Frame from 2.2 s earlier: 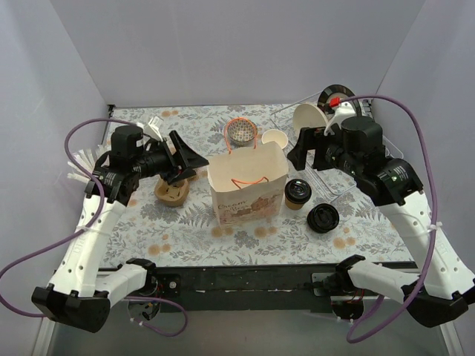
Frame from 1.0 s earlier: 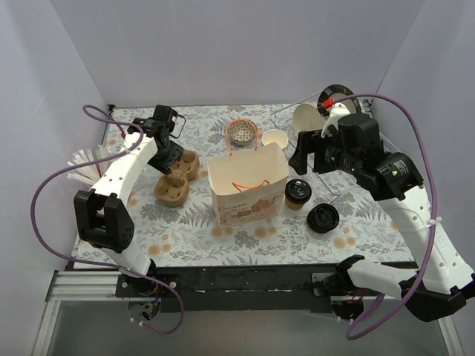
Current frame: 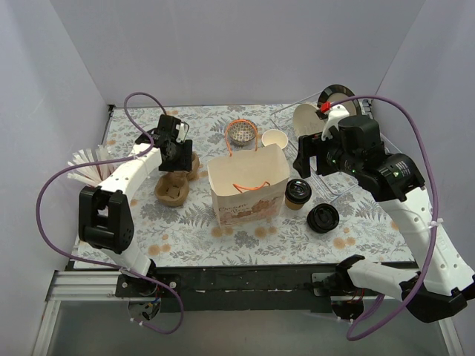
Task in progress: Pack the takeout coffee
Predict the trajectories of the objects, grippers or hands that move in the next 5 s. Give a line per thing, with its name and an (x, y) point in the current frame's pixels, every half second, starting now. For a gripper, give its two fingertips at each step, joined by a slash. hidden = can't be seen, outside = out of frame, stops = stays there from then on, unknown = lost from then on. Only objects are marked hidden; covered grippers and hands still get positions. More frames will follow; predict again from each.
brown cardboard cup carrier: (177, 177) (177, 177) (177, 177) (177, 175) (178, 169) (188, 151) (215, 121) (236, 116) (249, 140) (249, 145) (247, 159)
robot's left gripper: (173, 170)/(188, 170) (171, 170)/(184, 172) (171, 172)/(182, 173) (173, 173)/(182, 174) (172, 171)/(181, 172) (178, 148)/(187, 148) (208, 101)/(219, 102) (246, 125)/(254, 130) (248, 138)/(256, 145) (246, 140)/(254, 147) (245, 159)/(252, 166)
robot's right gripper: (295, 163)/(320, 156) (296, 164)/(321, 156) (296, 165)/(321, 157) (296, 165)/(321, 157) (294, 166)/(318, 158) (292, 166)/(316, 158) (290, 163)/(314, 155) (291, 162)/(314, 154) (286, 157)/(310, 152) (282, 164)/(297, 160) (286, 162)/(290, 162)

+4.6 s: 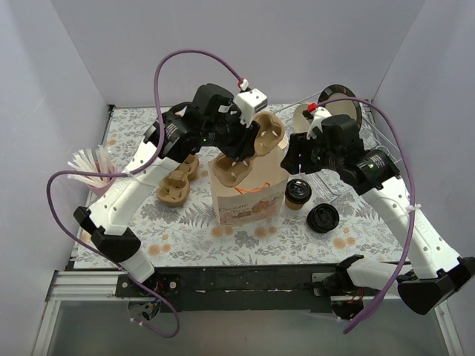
brown cardboard cup carrier: (249, 149) (247, 161) (245, 171) (245, 175) (245, 179) (245, 185) (245, 193) (246, 200) stops
robot's left gripper: (246, 145)/(254, 153) (245, 161)/(252, 169) (244, 166)/(251, 173) (246, 168)/(253, 176) (243, 171)/(249, 179) (240, 180)/(246, 188) (242, 183)/(248, 191) (240, 173)/(253, 187) (243, 149)/(262, 159) (200, 163)/(220, 157) (218, 186)/(234, 180)
robot's right gripper: (282, 163)/(297, 160) (286, 162)/(290, 162) (283, 165)/(284, 165) (282, 164)/(282, 164) (282, 162)/(282, 162) (282, 162)/(282, 162) (283, 162)/(283, 162) (282, 163)/(282, 163) (281, 163)/(281, 163) (285, 164)/(287, 164) (281, 146)/(292, 145)

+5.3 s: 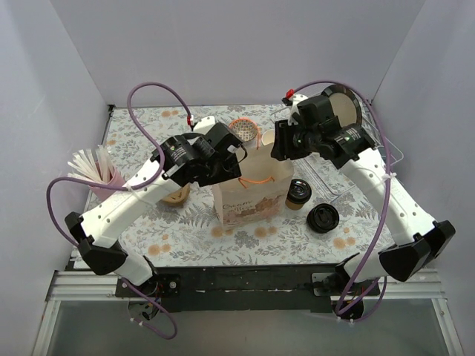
paper bag with orange handles: (252, 185) (251, 187) (251, 186) (251, 186) (250, 188) (245, 174) (243, 181) (242, 181) (247, 187) (240, 174) (232, 168)
brown cardboard cup carrier: (249, 200) (249, 201) (249, 200) (249, 200) (249, 200) (240, 180) (235, 181) (238, 186) (240, 192) (236, 185) (233, 187)
robot's left gripper: (215, 178)/(235, 172) (189, 156)/(211, 159) (214, 145)/(226, 153) (221, 155)/(230, 163) (223, 165)/(224, 167) (222, 154)/(223, 155) (217, 169)/(218, 171) (220, 174)/(221, 176) (220, 174)/(220, 176) (216, 157)/(222, 167) (196, 138)/(216, 144)
robot's right gripper: (272, 154)/(283, 152) (272, 149)/(282, 145) (279, 157)/(290, 153) (284, 169)/(293, 166) (281, 167)/(281, 167) (277, 163)/(277, 163) (277, 169)/(277, 169) (274, 165)/(274, 165) (275, 167)/(281, 164) (281, 158)/(290, 154) (283, 162)/(292, 158)

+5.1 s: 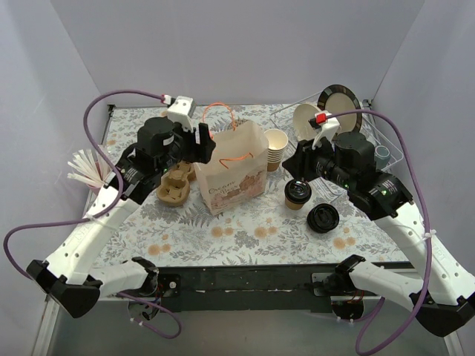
paper bag with orange handles: (232, 168) (231, 168) (232, 168) (233, 168) (236, 167) (233, 161) (233, 161) (232, 162) (236, 174) (233, 199) (234, 198)
brown cardboard cup carrier: (232, 188) (232, 188) (233, 187) (234, 186) (234, 181) (233, 178) (233, 178) (233, 178) (231, 187) (231, 211) (231, 211)
robot's left gripper: (194, 138)/(214, 142) (186, 149)/(200, 138) (190, 170)/(202, 157) (196, 157)/(198, 156) (201, 154)/(202, 154) (194, 143)/(211, 140) (188, 157)/(205, 149) (199, 159)/(200, 158) (201, 172)/(202, 172) (190, 169)/(206, 171) (198, 160)/(214, 164)
robot's right gripper: (283, 162)/(292, 159) (286, 166)/(295, 163) (289, 166)/(297, 164) (288, 165)/(296, 163) (290, 166)/(298, 164) (279, 149)/(289, 147) (282, 152)/(292, 150) (291, 164)/(303, 162) (296, 164)/(308, 163) (296, 167)/(310, 165) (298, 176)/(313, 173)

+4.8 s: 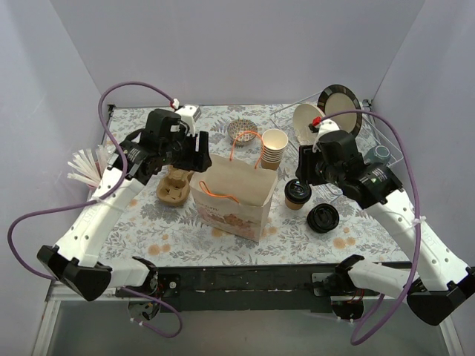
paper bag with orange handles: (234, 197) (234, 198) (234, 198) (234, 198) (234, 198) (234, 198) (234, 198) (232, 191) stops
brown cardboard cup carrier: (231, 211) (231, 211) (231, 211) (231, 211) (231, 211) (231, 211) (231, 211) (234, 200) stops
coffee cup with black lid: (298, 194) (298, 194) (298, 194) (298, 194) (297, 192) (297, 192) (297, 192) (301, 164) (289, 148) (256, 159) (241, 159)
robot's left gripper: (194, 159)/(211, 163) (200, 160)/(212, 164) (194, 165)/(209, 170) (193, 166)/(209, 171) (192, 167)/(209, 172) (191, 167)/(208, 173) (190, 169)/(206, 174) (201, 162)/(202, 162) (203, 155)/(205, 156) (202, 162)/(203, 162) (201, 162)/(202, 162)
robot's right gripper: (297, 173)/(311, 170) (295, 177)/(315, 173) (291, 189)/(311, 183) (290, 193)/(309, 186) (289, 190)/(308, 184) (288, 191)/(308, 184) (289, 191)/(307, 184) (296, 166)/(316, 159) (296, 148)/(315, 136) (263, 167)/(275, 147) (238, 167)/(252, 144)

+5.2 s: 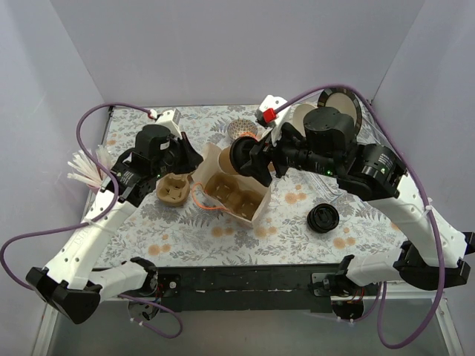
paper bag with orange handles: (232, 186) (235, 177) (230, 183) (229, 192) (234, 195) (238, 193) (241, 194) (241, 194) (240, 199) stops
coffee cup with black lid: (239, 157) (238, 174) hidden hidden hidden hidden hidden hidden hidden hidden hidden
robot's left gripper: (201, 157)/(202, 157) (201, 156)/(202, 156) (197, 170)/(201, 170) (192, 178)/(204, 179) (200, 181)/(201, 181) (203, 182)/(205, 183) (207, 185)/(208, 185) (209, 182)/(210, 183) (207, 188)/(208, 189) (206, 192)/(207, 193) (205, 192)/(207, 193)
robot's right gripper: (242, 167)/(256, 145) (237, 183)/(250, 161) (241, 205)/(251, 183) (238, 211)/(248, 189) (243, 212)/(253, 190) (234, 204)/(242, 181) (237, 203)/(241, 179) (254, 198)/(253, 175) (252, 205)/(247, 183) (249, 208)/(242, 188) (249, 205)/(242, 185)

